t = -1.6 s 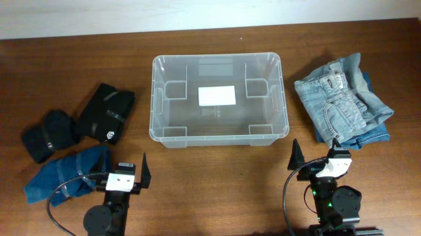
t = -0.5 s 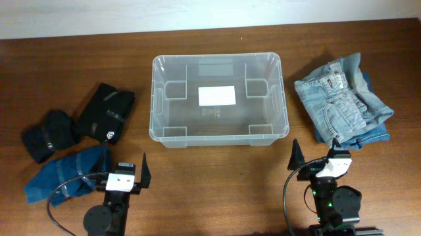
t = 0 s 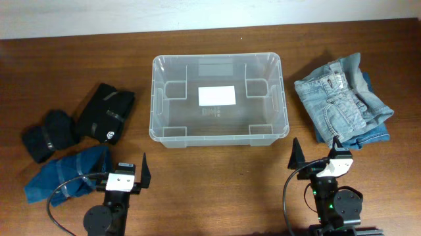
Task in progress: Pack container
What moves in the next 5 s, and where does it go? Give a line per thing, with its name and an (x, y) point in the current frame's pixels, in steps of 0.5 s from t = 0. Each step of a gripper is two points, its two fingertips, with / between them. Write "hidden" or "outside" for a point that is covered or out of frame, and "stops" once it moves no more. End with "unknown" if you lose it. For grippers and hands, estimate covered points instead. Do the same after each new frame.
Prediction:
light blue folded jeans: (342, 100) (342, 100) (342, 100) (342, 100) (342, 100) (341, 99) (354, 69) (324, 52) (268, 59) (249, 81) (235, 103)
robot's right gripper: (296, 139)/(330, 138) (294, 136)/(328, 135) (338, 81)/(381, 83) (366, 79)/(400, 81) (348, 94)/(369, 94) (355, 96)/(355, 96) (370, 55)/(370, 55) (322, 14)/(322, 14) (265, 37)/(265, 37) (247, 60)/(247, 60) (225, 75)/(225, 75)

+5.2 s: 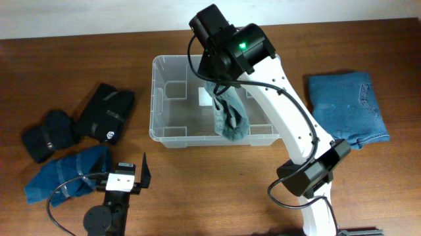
light blue folded jeans: (227, 104) (219, 98) (218, 102) (233, 103) (239, 103) stops
dark blue folded jeans: (347, 109) (347, 109) (347, 109) (347, 109) (347, 109) (347, 109) (347, 109) (346, 109) (346, 108) (340, 87) (328, 56)
robot's right gripper: (218, 73)/(218, 73) (215, 68)/(215, 68) (219, 80)/(227, 82) (254, 78)/(265, 79) (251, 86)/(260, 84) (336, 67)/(368, 74) (374, 100)/(398, 112) (359, 115)/(379, 122) (363, 117)/(364, 117) (356, 104)/(356, 105) (341, 43)/(342, 44)

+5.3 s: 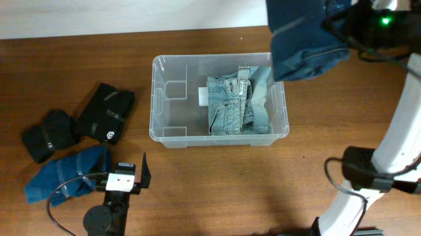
dark blue folded jeans: (308, 34) (252, 58) (226, 90) (238, 96) (243, 98) stops
robot's left gripper: (104, 149)/(142, 152) (104, 149)/(141, 152) (104, 149)/(142, 152) (104, 149)/(142, 152) (104, 149)/(141, 152) (104, 149)/(141, 152) (104, 149)/(142, 152) (104, 149)/(141, 152) (104, 149)/(141, 152) (92, 133)/(136, 138) (98, 96)/(137, 102)
robot's right gripper: (318, 27)/(319, 28) (253, 57)/(255, 57) (226, 82)/(227, 82) (231, 85)/(259, 90) (271, 83)/(272, 83) (268, 112)/(268, 112) (274, 91)/(282, 92) (337, 76)/(369, 93) (361, 82)/(392, 102) stops

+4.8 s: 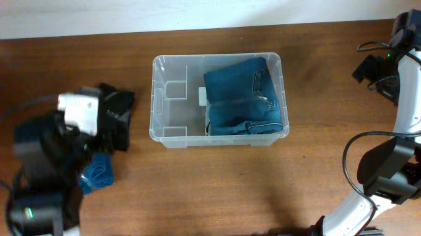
blue taped cloth bundle: (69, 174) (69, 174) (69, 174) (69, 174) (75, 174) (75, 114) (142, 64) (177, 81) (185, 105) (186, 109) (186, 109)
robot's left gripper: (86, 102)/(129, 109) (90, 126)/(125, 115) (66, 158)/(97, 135) (82, 165)/(104, 150) (94, 159)/(94, 159) (68, 102)/(69, 102) (142, 38)/(143, 39) (182, 64)/(183, 65) (178, 54)/(188, 88) (105, 46)/(141, 62) (82, 89)/(116, 94)

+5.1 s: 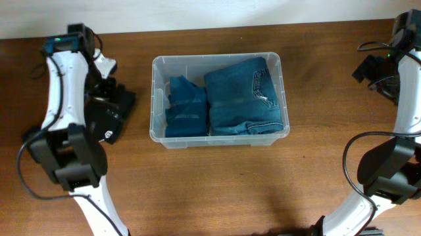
black garment with white logo: (106, 113) (106, 114) (108, 103) (110, 84) (112, 64) (137, 75) (163, 85) (189, 95) stops
robot's left gripper: (87, 97)/(119, 103) (100, 105)/(118, 110) (112, 108)/(113, 109) (108, 98)/(108, 98) (108, 52)/(109, 52) (170, 61)/(171, 61) (171, 83)/(203, 85) (91, 79)/(128, 72) (45, 111)/(79, 102) (50, 127)/(82, 120) (49, 133)/(72, 128)

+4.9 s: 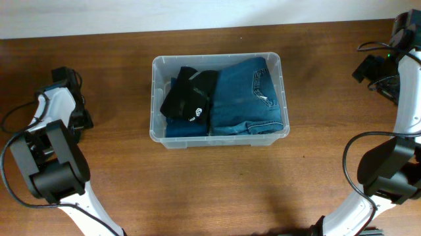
small black taped cloth roll: (51, 136) (51, 134) (56, 102) (132, 74) (199, 82) (230, 104) (236, 109) stops
robot's left gripper: (47, 132)/(75, 126) (62, 133)/(62, 133) (58, 95)/(58, 94) (133, 55)/(134, 55) (212, 67)/(212, 68) (238, 87)/(240, 117) (239, 63)/(243, 99) (232, 54)/(240, 85) (204, 67)/(216, 105) (146, 34)/(176, 63) (119, 78)/(158, 96)

